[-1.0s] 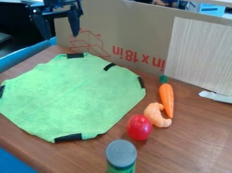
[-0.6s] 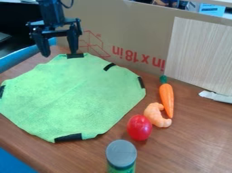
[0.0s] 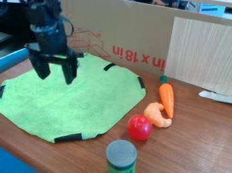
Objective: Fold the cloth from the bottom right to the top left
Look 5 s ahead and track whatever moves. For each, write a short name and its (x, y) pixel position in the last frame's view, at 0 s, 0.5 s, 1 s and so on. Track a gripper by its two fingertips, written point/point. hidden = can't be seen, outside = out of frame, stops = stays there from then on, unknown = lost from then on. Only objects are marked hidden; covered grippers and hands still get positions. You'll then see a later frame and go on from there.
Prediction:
green cloth: (71, 96) (71, 96) (71, 96) (71, 96) (71, 96) (70, 96) (70, 94) (71, 91) (71, 85) (71, 78) (69, 73)
black robot gripper: (43, 79)/(69, 84) (43, 96)/(63, 108) (46, 114)/(63, 131) (49, 126)/(63, 147) (53, 133)/(65, 150) (60, 138)/(65, 144) (61, 117)/(65, 120) (62, 89)/(65, 91) (65, 70)/(68, 72) (68, 58)/(71, 60) (68, 53)/(71, 54)

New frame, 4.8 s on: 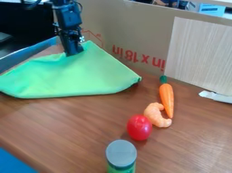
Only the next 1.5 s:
green cloth: (70, 74) (67, 72) (65, 72) (65, 73)
black robot gripper: (70, 53)/(73, 55) (64, 52)/(67, 54) (61, 54)/(65, 55) (57, 56)/(68, 60)

